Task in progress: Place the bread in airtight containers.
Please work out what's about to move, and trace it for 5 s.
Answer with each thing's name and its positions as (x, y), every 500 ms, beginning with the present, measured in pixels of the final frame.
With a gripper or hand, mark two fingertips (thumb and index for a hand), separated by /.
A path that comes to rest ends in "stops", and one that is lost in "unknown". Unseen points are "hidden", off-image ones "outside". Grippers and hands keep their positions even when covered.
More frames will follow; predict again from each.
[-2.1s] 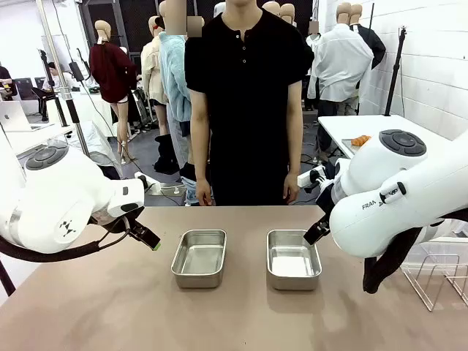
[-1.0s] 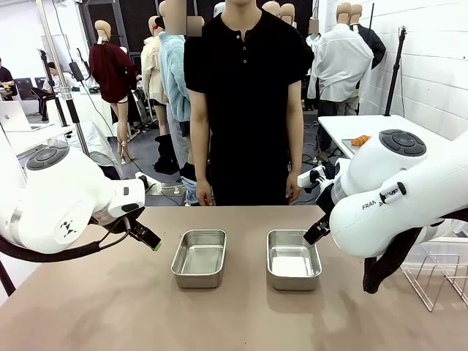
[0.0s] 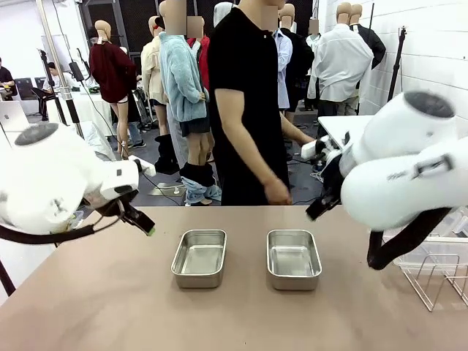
golden croissant: hidden (373, 146) (372, 143) (371, 140) (373, 135) (312, 146) (255, 152) (245, 153) (247, 153) (252, 152) (257, 151)
golden croissant: hidden (363, 140) (362, 138) (361, 135) (385, 131) (342, 143) (286, 151) (276, 152) (278, 151) (283, 151) (287, 150)
perforated metal tray: hidden (385, 151) (383, 149) (382, 146) (373, 141) (310, 155) (248, 159) (236, 161) (239, 160) (244, 159) (250, 158)
metal tongs: hidden hidden hidden hidden (358, 147) (273, 151) (222, 153) (212, 154) (214, 153) (219, 152) (225, 151)
hand on the left: (290, 200)/(285, 209) (368, 155)/(368, 162) (380, 149)/(381, 155) (377, 151)/(376, 159) (351, 152)/(346, 161) (252, 152)/(247, 159) (197, 153)/(191, 155) (188, 157)/(181, 159) (190, 155)/(182, 157) (195, 154)/(187, 156) (200, 153)/(193, 155)
hand on the right: (316, 142)/(322, 146) outside outside (349, 129)/(354, 133) (377, 126)/(386, 125) (358, 140)/(363, 143) (303, 151)/(311, 154) (294, 151)/(302, 154) (296, 150)/(303, 154) (299, 150)/(307, 154) (302, 150)/(310, 154)
robot's left gripper: (150, 230)/(127, 217) (120, 188)/(100, 179) (120, 191)/(102, 184) (120, 189)/(101, 182) (120, 189)/(101, 182) (120, 189)/(101, 182) (120, 189)/(101, 182) (120, 189)/(101, 182) (120, 189)/(101, 182) (121, 190)/(102, 183) (158, 206)/(134, 205)
robot's right gripper: (337, 198)/(312, 213) (383, 166)/(354, 177) (388, 165)/(358, 176) (390, 163)/(359, 173) (389, 163)/(359, 173) (389, 163)/(359, 173) (389, 163)/(359, 173) (389, 163)/(359, 173) (389, 163)/(359, 173) (388, 164)/(358, 174) (360, 190)/(328, 195)

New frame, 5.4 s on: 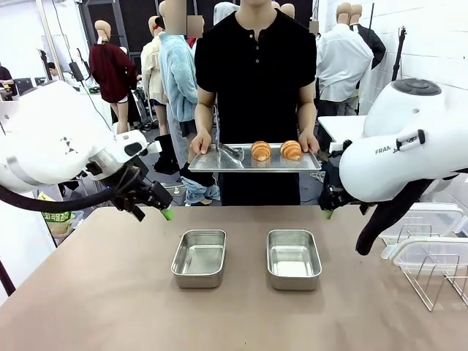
robot's left gripper: (171, 217)/(144, 218) (171, 220)/(143, 220) (193, 228)/(164, 228) (196, 242)/(166, 239) (195, 250)/(164, 248) (191, 251)/(160, 252) (191, 257)/(160, 258) (191, 256)/(160, 256) (186, 258)/(164, 258) (181, 260)/(174, 260) (178, 259)/(176, 259)
robot's right gripper: (360, 213)/(327, 215) (362, 214)/(327, 217) (342, 227)/(307, 228) (338, 247)/(304, 246) (337, 248)/(303, 246) (334, 251)/(302, 249) (332, 254)/(300, 252) (333, 255)/(300, 253) (329, 257)/(306, 255) (320, 260)/(315, 259) (318, 259)/(317, 259)

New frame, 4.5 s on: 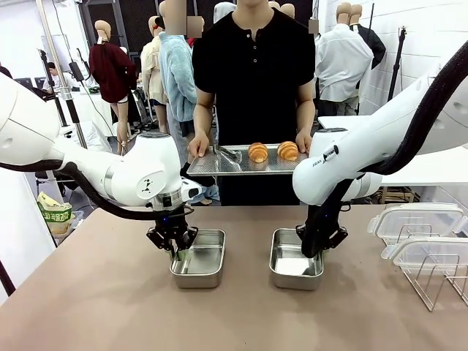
stainless steel container: (198, 259) (196, 258) (192, 248) (187, 218) (180, 203) stops
stainless steel container: (296, 260) (299, 260) (297, 251) (302, 221) (308, 205) stops
golden croissant: (257, 153) (257, 155) (255, 155) (254, 153) (253, 150) (254, 149) (254, 149) (252, 151) (249, 149) (235, 145) (195, 175)
metal tongs: (226, 153) (225, 155) (223, 155) (222, 153) (221, 151) (222, 149) (220, 148) (228, 129) (235, 137) (220, 132) (188, 140)
hand on the left: (201, 155)/(194, 156) (200, 157)/(193, 158) (199, 157)/(191, 159) (198, 156)/(190, 158) (197, 153)/(190, 155) (199, 148)/(189, 154) (221, 143)/(204, 151) (224, 122)/(216, 133) (231, 127)/(223, 136) (216, 122)/(208, 133) (188, 124)/(174, 133)
robot's left gripper: (181, 260)/(174, 260) (178, 259)/(176, 259) (174, 248)/(172, 248) (168, 220)/(167, 220) (159, 202)/(158, 202) stops
robot's right gripper: (320, 260)/(315, 259) (318, 259)/(317, 259) (316, 251)/(315, 251) (318, 215)/(317, 215) (326, 200)/(325, 200) stops

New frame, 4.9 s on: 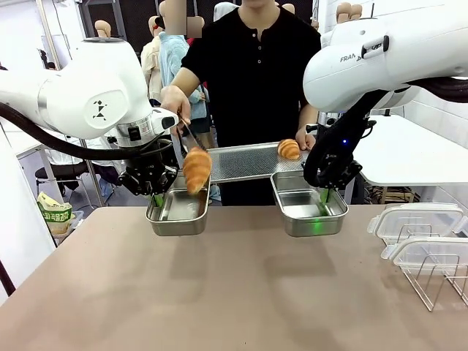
stainless steel container: (179, 203) (179, 203) (179, 203) (179, 203) (179, 203) (179, 203) (179, 203) (183, 218) (188, 241) (187, 252) (189, 257)
golden croissant: (197, 170) (189, 196) (183, 204) (183, 205) (183, 205) (183, 205) (183, 205) (186, 220) (191, 243) (189, 253) (192, 258)
golden croissant: (289, 149) (289, 149) (288, 147) (279, 145) (272, 144) (273, 144) (284, 144) stops
perforated metal tray: (252, 162) (254, 162) (253, 159) (245, 156) (238, 155) (239, 155) (250, 156) stops
metal tongs: (189, 137) (184, 151) (205, 116) (215, 141) (217, 150) (217, 150) (228, 150) stops
hand on the left: (187, 122)/(175, 132) (189, 132)/(173, 136) (203, 103)/(192, 117) (212, 132)/(201, 143) (213, 144)/(202, 153) (213, 144)/(202, 154) (223, 143)/(213, 154) stops
hand on the right: (303, 148)/(310, 149) (303, 148)/(310, 149) (302, 146)/(310, 148) (293, 145)/(301, 147) (287, 144)/(295, 147) (288, 144)/(297, 147) (299, 145)/(307, 146) stops
robot's left gripper: (159, 204)/(157, 204) (159, 204)/(157, 204) (159, 204)/(157, 204) (159, 204)/(157, 204) (159, 204)/(157, 204) (159, 204)/(157, 204) (159, 204)/(157, 204) (163, 225)/(162, 225) (171, 243)/(169, 243) (169, 254)/(167, 254) (172, 255)/(169, 255)

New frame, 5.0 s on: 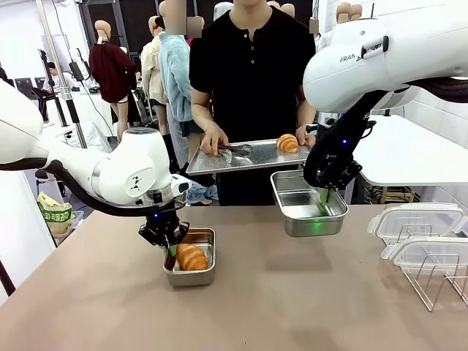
golden croissant: (287, 143) (289, 143) (289, 143) (289, 143) (288, 143) (288, 145) (286, 146) (285, 147) (273, 140) (265, 132) (292, 189)
perforated metal tray: (252, 156) (254, 156) (254, 156) (254, 156) (253, 157) (253, 158) (249, 159) (248, 166) (251, 170) (257, 169) (264, 168)
metal tongs: (231, 150) (233, 151) (233, 150) (232, 150) (232, 151) (239, 137) (257, 135) (263, 138) (251, 133) (240, 119) (268, 151)
hand on the left: (227, 144)/(216, 154) (228, 145)/(217, 154) (228, 144)/(217, 154) (228, 144)/(217, 155) (227, 145)/(217, 155) (233, 135)/(224, 145) (246, 129)/(241, 140) (250, 129)/(246, 139) (239, 123)/(235, 135) (226, 103)/(219, 116) (253, 125)/(243, 140)
robot's left gripper: (172, 255)/(169, 255) (178, 253)/(158, 253) (182, 250)/(152, 251) (182, 250)/(151, 250) (182, 251)/(151, 251) (179, 244)/(147, 244) (167, 203)/(130, 203) (170, 200)/(133, 200) stops

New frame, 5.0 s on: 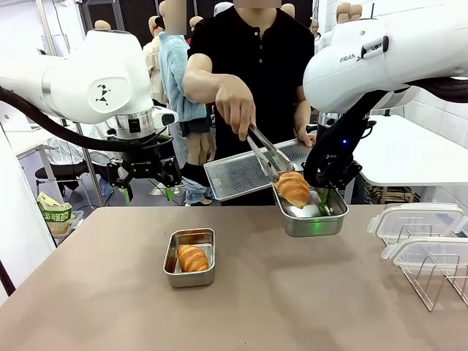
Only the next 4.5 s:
stainless steel container: (309, 203) (309, 203) (309, 203) (309, 203) (309, 203) (309, 204) (317, 213) (324, 240) (320, 253) (316, 260)
golden croissant: (292, 189) (296, 198) (294, 200) (294, 200) (294, 200) (294, 200) (303, 209) (310, 236) (307, 250) (303, 257)
perforated metal tray: (264, 168) (263, 168) (255, 159) (237, 161) (237, 161) (245, 159) (250, 158) (251, 158) (253, 157) (255, 154)
metal tongs: (268, 151) (266, 141) (243, 147) (229, 155) (228, 154) (238, 152) (246, 151) stops
hand on the left: (253, 125)/(243, 140) (255, 118)/(246, 132) (230, 139)/(224, 150) (218, 148)/(212, 159) (217, 148)/(210, 159) (227, 147)/(220, 156) (235, 146)/(228, 155) (235, 146)/(228, 156) (228, 144)/(218, 152) (213, 147)/(203, 153)
hand on the right: (309, 145)/(314, 143) (309, 145)/(314, 143) (302, 143)/(310, 144) (282, 148)/(291, 150) (282, 148)/(291, 151) (292, 147)/(301, 149) (300, 146)/(309, 148) (300, 146)/(309, 148) (301, 145)/(311, 147) (304, 144)/(313, 147)
robot's right gripper: (325, 201)/(324, 201) (325, 201)/(324, 201) (325, 201)/(324, 201) (325, 201)/(324, 201) (325, 201)/(324, 201) (325, 201)/(324, 201) (336, 210)/(335, 210) (339, 239)/(338, 239) (333, 252)/(332, 252) (331, 256)/(330, 256)

